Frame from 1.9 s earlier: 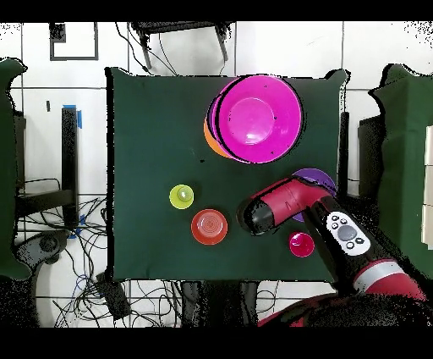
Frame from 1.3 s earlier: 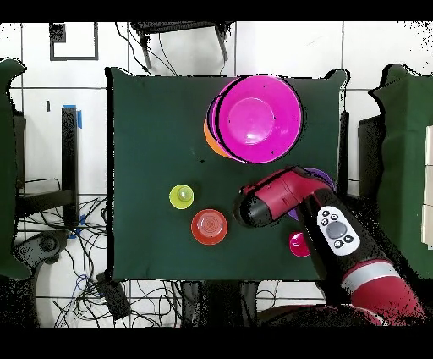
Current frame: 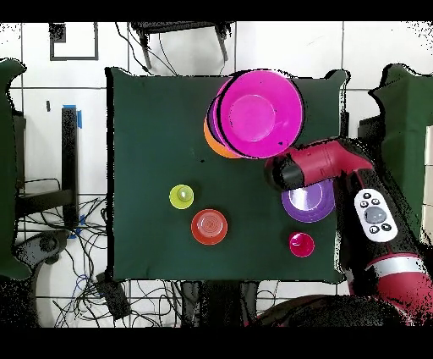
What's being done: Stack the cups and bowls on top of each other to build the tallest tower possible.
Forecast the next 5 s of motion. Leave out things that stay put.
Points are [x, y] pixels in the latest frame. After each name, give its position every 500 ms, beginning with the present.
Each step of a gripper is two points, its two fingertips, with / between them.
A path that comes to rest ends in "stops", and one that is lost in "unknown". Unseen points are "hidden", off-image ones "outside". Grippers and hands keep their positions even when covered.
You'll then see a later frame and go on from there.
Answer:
small purple bowl: [309, 195] [309, 195] [309, 195] [309, 195] [310, 196] [312, 201] [316, 209] [318, 215] stops
gripper: [285, 145]/[299, 144] [289, 144]/[302, 145] [288, 151]/[301, 152] [281, 159]/[294, 160] [276, 165]/[288, 166] [280, 175]/[293, 175] [285, 182]/[297, 183] [291, 186]/[303, 187] [293, 180]/[305, 182] [293, 173]/[306, 174] [293, 172]/[306, 173]

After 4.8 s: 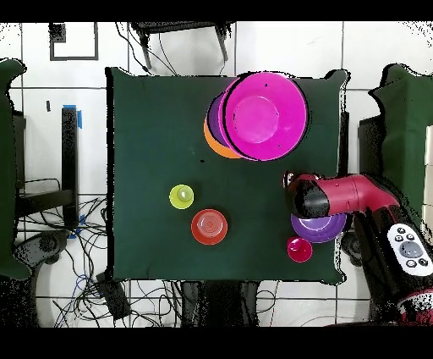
small purple bowl: [319, 216] [319, 216] [319, 216] [319, 216] [319, 216] [322, 216] [323, 212] stops
gripper: [294, 172]/[306, 173] [293, 173]/[306, 174] [293, 179]/[306, 180] [294, 186]/[307, 187] [294, 192]/[307, 193] [299, 201]/[312, 203] [294, 205]/[307, 207] [290, 210]/[302, 211] [290, 209]/[302, 211] [290, 209]/[302, 211] [298, 209]/[299, 210]

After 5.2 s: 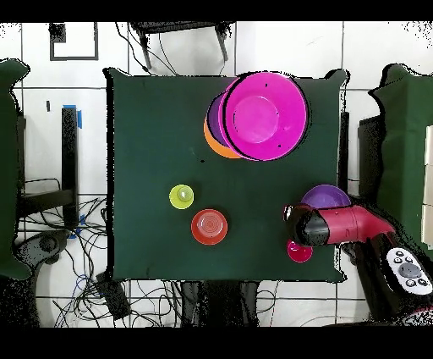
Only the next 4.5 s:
small purple bowl: [326, 211] [328, 211] [341, 210] [345, 207] [348, 199] [352, 189] [359, 176] [359, 162] [350, 142] [335, 129]
gripper: [299, 209]/[300, 209] [301, 208]/[302, 208] [315, 205]/[315, 205] [318, 200]/[318, 200] [320, 189]/[320, 189] [326, 177]/[326, 177] [332, 164]/[332, 164] [332, 151]/[332, 151] [320, 130]/[320, 130] [304, 117]/[304, 117]

